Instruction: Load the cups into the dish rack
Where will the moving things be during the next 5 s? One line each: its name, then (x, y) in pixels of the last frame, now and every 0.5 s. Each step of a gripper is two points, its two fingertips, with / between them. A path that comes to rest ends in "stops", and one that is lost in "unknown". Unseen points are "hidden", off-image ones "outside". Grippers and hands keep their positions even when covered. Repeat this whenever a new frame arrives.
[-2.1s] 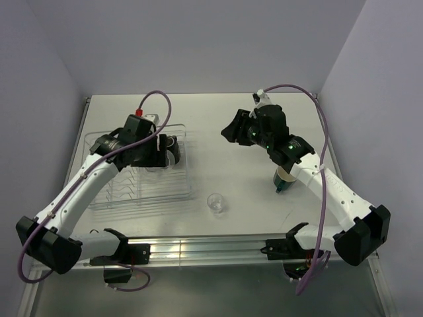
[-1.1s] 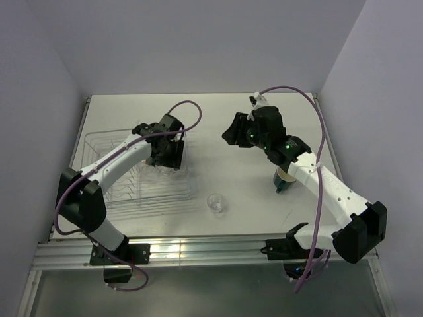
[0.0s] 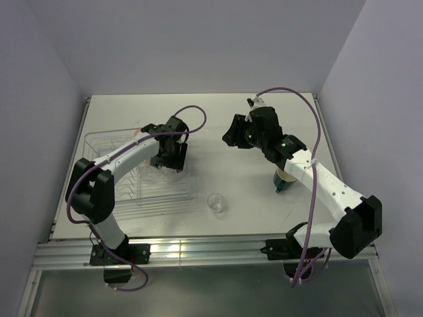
dark green mug: (284, 180) (284, 180) (284, 180) (284, 180) (284, 180) (284, 180) (284, 180) (271, 173) (219, 135) (198, 121) (198, 118)
robot's left gripper: (160, 168)/(177, 171) (160, 167)/(178, 170) (157, 166)/(180, 170) (158, 157)/(182, 160) (157, 143)/(181, 145) (158, 141)/(182, 142) (158, 142)/(182, 144) (159, 142)/(182, 144) (173, 130)/(189, 136) (178, 126)/(191, 132) (177, 123)/(189, 129)
robot's right gripper: (224, 137)/(233, 138) (223, 138)/(232, 139) (223, 138)/(232, 139) (228, 140)/(238, 141) (259, 153)/(270, 156) (275, 165)/(285, 169) (273, 169)/(280, 172) (268, 168)/(269, 169) (212, 125)/(213, 125) (199, 113)/(199, 114) (200, 112)/(200, 112)

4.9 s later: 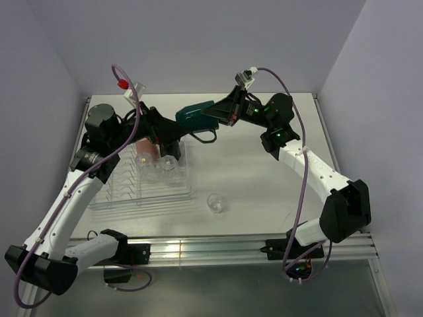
dark green mug: (198, 118) (196, 120) (191, 123) (187, 126) (177, 132) (164, 144) (148, 160) (139, 169) (140, 169) (142, 172) (143, 178)
robot's left gripper: (177, 123)/(189, 129) (179, 125)/(189, 130) (182, 127)/(190, 131) (182, 127)/(189, 131) (173, 135)/(183, 137) (141, 147)/(161, 145) (124, 171)/(147, 166) (124, 175)/(147, 168) (126, 176)/(147, 165) (130, 179)/(149, 165) (131, 186)/(149, 172)
robot's right gripper: (200, 111)/(200, 112) (199, 114)/(199, 114) (192, 118)/(192, 119) (191, 119)/(190, 119) (195, 117)/(197, 118) (210, 121)/(215, 123) (216, 128)/(223, 129) (212, 132)/(219, 132) (211, 135)/(217, 135) stops

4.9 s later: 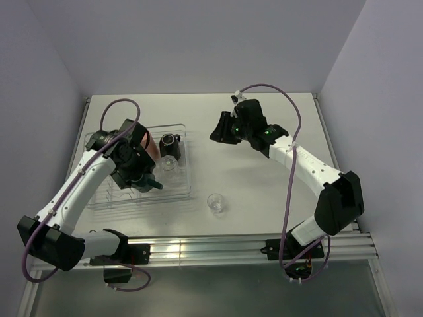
robot's left gripper: (130, 185)/(149, 172) (131, 184)/(149, 171) (131, 188)/(149, 174) (133, 189)/(151, 177) (135, 191)/(152, 179) (135, 191)/(152, 179) (133, 191)/(154, 177) (134, 190)/(154, 177) (130, 186)/(150, 172) (118, 158)/(139, 143) (113, 146)/(134, 131)
robot's right gripper: (211, 137)/(217, 138) (210, 138)/(216, 139) (210, 140)/(216, 140) (210, 141)/(216, 141) (210, 142)/(216, 143) (209, 142)/(216, 143) (209, 142)/(216, 143) (209, 142)/(215, 143) (208, 144)/(215, 144) (212, 170)/(219, 168) (207, 197)/(214, 194)

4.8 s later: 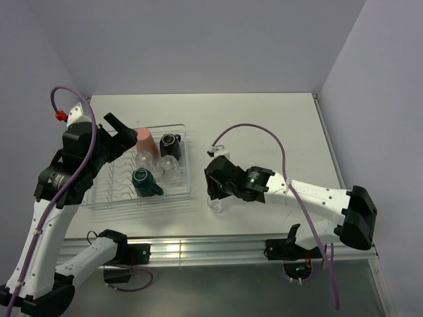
clear glass tumbler: (216, 203) hidden hidden (219, 151) (204, 137) (189, 125) (183, 126) (178, 130) (160, 130) (141, 126) hidden
robot's left gripper: (113, 147)/(135, 132) (112, 146)/(134, 131) (113, 147)/(135, 133) (124, 144)/(145, 133) (163, 128)/(176, 128) (172, 126)/(181, 129) (176, 128)/(181, 130) (173, 130)/(178, 131) (162, 134)/(169, 133) (114, 135)/(126, 126) (94, 148)/(105, 138)
robot's right gripper: (209, 191)/(216, 189) (205, 204)/(212, 201) (210, 208)/(212, 207) (210, 185)/(210, 185) (198, 127)/(198, 127) (189, 122)/(189, 122) (183, 123)/(183, 123) (179, 124)/(179, 124) (184, 119)/(186, 121) (212, 128)/(216, 130) (219, 135)/(224, 136)

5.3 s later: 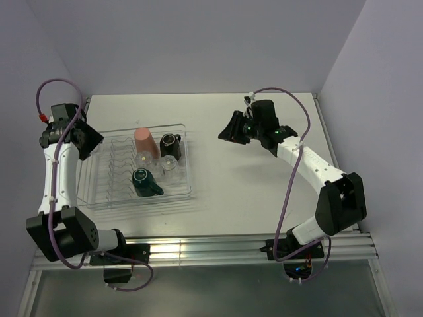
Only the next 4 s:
clear glass tumbler: (95, 145) (98, 149) (101, 152) (102, 153) (102, 153) (101, 153) (101, 153) (101, 153) hidden
robot's left gripper: (90, 153)/(100, 142) (92, 155)/(101, 145) (93, 159)/(101, 149) (96, 161)/(104, 151) (96, 162)/(106, 149) (96, 163)/(108, 148) (89, 153)/(103, 136) (126, 131)/(147, 121) (172, 141)/(192, 146)
robot's right gripper: (219, 136)/(225, 138) (219, 136)/(225, 138) (219, 138)/(224, 139) (218, 139)/(224, 141) (218, 140)/(224, 141) (218, 141)/(223, 142) (219, 141)/(224, 142) (228, 135)/(234, 136) (253, 140)/(268, 139)

